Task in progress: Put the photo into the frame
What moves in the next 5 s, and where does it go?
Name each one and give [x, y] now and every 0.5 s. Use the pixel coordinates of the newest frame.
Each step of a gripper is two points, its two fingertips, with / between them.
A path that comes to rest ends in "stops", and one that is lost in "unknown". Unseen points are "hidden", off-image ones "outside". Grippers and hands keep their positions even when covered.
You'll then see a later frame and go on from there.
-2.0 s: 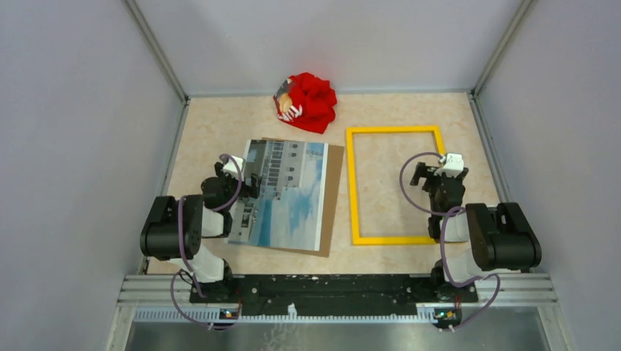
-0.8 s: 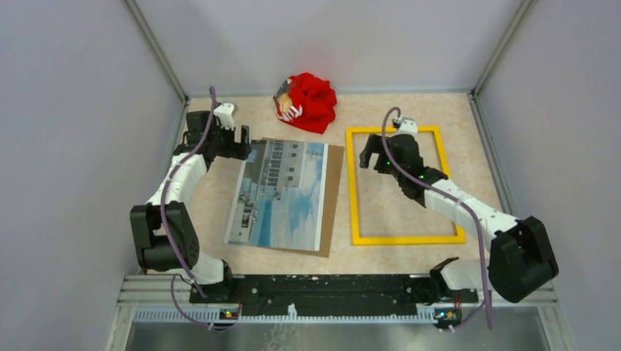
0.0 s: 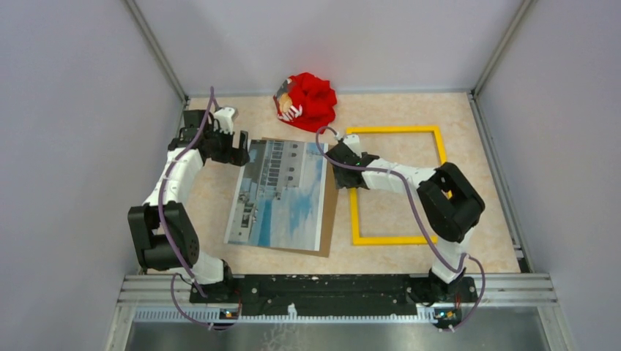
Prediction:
yellow picture frame: [401, 183] [400, 183] [384, 171] [361, 154] [347, 153] [352, 152] [375, 152] [389, 156] [387, 162] [374, 165] [373, 171]
photo of building and sky: [279, 194] [279, 194] [279, 194] [279, 194] [278, 194] [278, 194] [278, 194] [278, 194] [278, 194] [264, 192] [259, 191]
brown backing board: [293, 195] [293, 195] [293, 195] [293, 195] [291, 196] [290, 196] [290, 196] [290, 196] [290, 196] [277, 193] [273, 192]
clear plastic sheet: [278, 193] [278, 193] [278, 193] [277, 193] [277, 194] [277, 194] [277, 194] [277, 194] [277, 194] [263, 192] [258, 191]
robot's left gripper: [225, 153]/[248, 159] [226, 153]/[249, 160] [231, 147]/[253, 158] [241, 150]/[261, 161] [252, 148]/[272, 162] stops
robot's right gripper: [345, 181]/[362, 178] [351, 183]/[353, 182] [337, 159]/[340, 159] [322, 143]/[325, 144] [321, 127]/[323, 129] [349, 118]/[350, 122] [383, 111]/[387, 125] [403, 121]/[412, 133] [413, 154]/[419, 158] [407, 166]/[413, 168] [414, 181]/[420, 182]

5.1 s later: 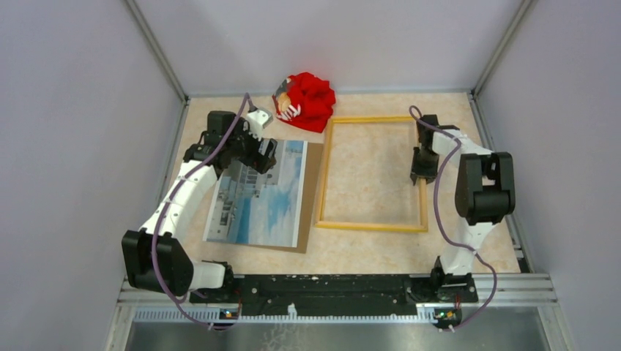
yellow picture frame: [374, 173] [375, 175] [375, 175] [377, 176] [384, 178] [391, 183] stops
robot's left gripper: [255, 147]/[275, 161] [254, 147]/[275, 161] [244, 153]/[265, 164] [215, 162]/[238, 169] [186, 171]/[210, 178] [185, 176]/[208, 183] [198, 177]/[214, 182] [207, 178]/[220, 182] [208, 177]/[221, 182] [209, 177]/[222, 181] [214, 180]/[226, 184]
robot's right gripper: [416, 184]/[423, 185] [418, 180]/[438, 182] [330, 156]/[350, 153] [321, 176]/[333, 174] [340, 189]/[344, 189] [328, 186]/[345, 188] [299, 196]/[314, 199] [293, 198]/[306, 202] [294, 197]/[304, 203] [290, 190]/[300, 196] [308, 200]/[322, 206]

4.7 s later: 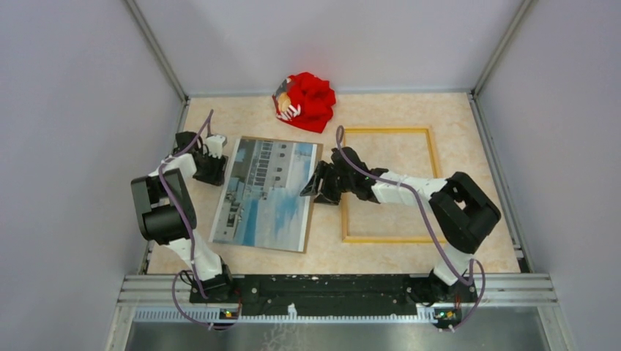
clear plastic sheet: [264, 192] [268, 194] [269, 195] [270, 195] [270, 195] [270, 194] [271, 192] [282, 172] [343, 159] [404, 162] [412, 168]
robot's left gripper: [212, 179]/[224, 182] [214, 181]/[227, 185] [216, 184]/[229, 188] [216, 183]/[229, 188] [216, 183]/[229, 188] [216, 183]/[228, 187] [217, 183]/[229, 188] [211, 181]/[232, 188] [255, 150]/[274, 165] [319, 165]/[335, 180] [336, 173]/[348, 183]
robot's right gripper: [301, 194]/[314, 200] [307, 202]/[321, 207] [302, 201]/[316, 207] [301, 203]/[315, 209] [300, 203]/[313, 209] [285, 185]/[293, 192] [291, 194]/[298, 199] [299, 188]/[299, 188] [368, 124]/[368, 124] [443, 156]/[443, 156] [442, 165]/[443, 165]

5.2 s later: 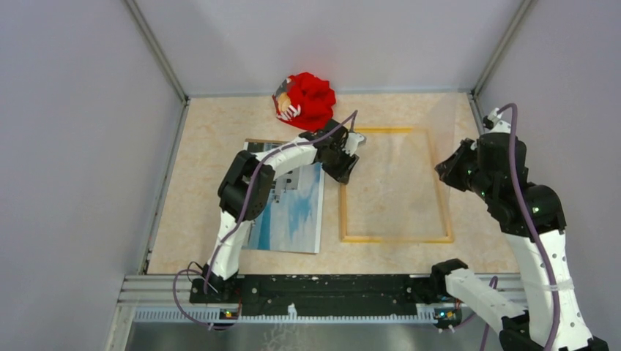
yellow picture frame: [392, 183] [374, 189] [351, 191] [346, 191] stops
photo of building and sky: [278, 196] [274, 195] [254, 192] stops
brown backing board: [276, 194] [272, 193] [254, 191] stops
clear plastic sheet: [415, 170] [404, 171] [394, 169] [367, 166] [352, 178] [348, 186] [348, 187] [348, 187] [346, 184] [344, 181] [343, 180]
robot's left gripper: [338, 176]/[346, 182] [323, 177]/[331, 184] [292, 177]/[305, 190] [276, 144]/[295, 158] [252, 147]/[273, 158] [264, 175]/[274, 181] [281, 183]/[287, 188] [281, 184]/[287, 188] [282, 185]/[288, 189] stops
robot's right gripper: [439, 166]/[439, 166] [426, 165]/[427, 165] [413, 160]/[413, 160] [396, 148]/[396, 149] [372, 154]/[372, 154] [375, 176]/[376, 176] [375, 180]/[381, 185] [383, 178]/[389, 182] [382, 171]/[382, 171] [376, 162]/[376, 162] [366, 159]/[366, 159]

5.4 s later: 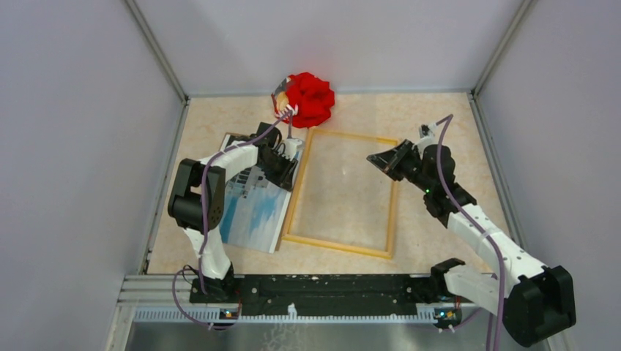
robot's right gripper: [369, 156]/[369, 156] [369, 158]/[369, 158] [367, 159]/[367, 159] [369, 161]/[370, 161] [368, 161]/[368, 162] [367, 160]/[367, 160] [358, 157]/[358, 157] [370, 163]/[370, 163] [369, 170]/[369, 171] [366, 173]/[372, 178] [360, 183]/[379, 193]

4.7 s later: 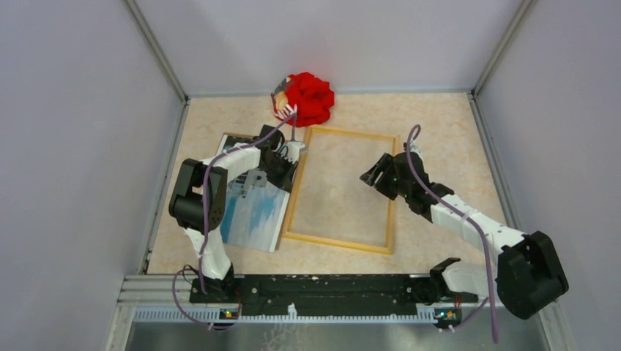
robot's left gripper: [291, 191]/[291, 191] [291, 191]/[291, 191] [291, 191]/[291, 191] [291, 191]/[291, 191] [291, 191]/[291, 191] [292, 191]/[292, 191] [293, 193]/[293, 194] [301, 204]/[301, 205] [229, 146]/[242, 152] [184, 171]/[199, 174] [194, 181]/[207, 183]
robot's right gripper: [362, 177]/[375, 184] [358, 182]/[380, 192] [363, 187]/[388, 196] [367, 188]/[392, 197] [369, 187]/[394, 195] [384, 159]/[394, 164] [384, 161]/[390, 164] [375, 152]/[389, 158] [315, 165]/[331, 170] [281, 185]/[297, 190] [278, 188]/[295, 193]

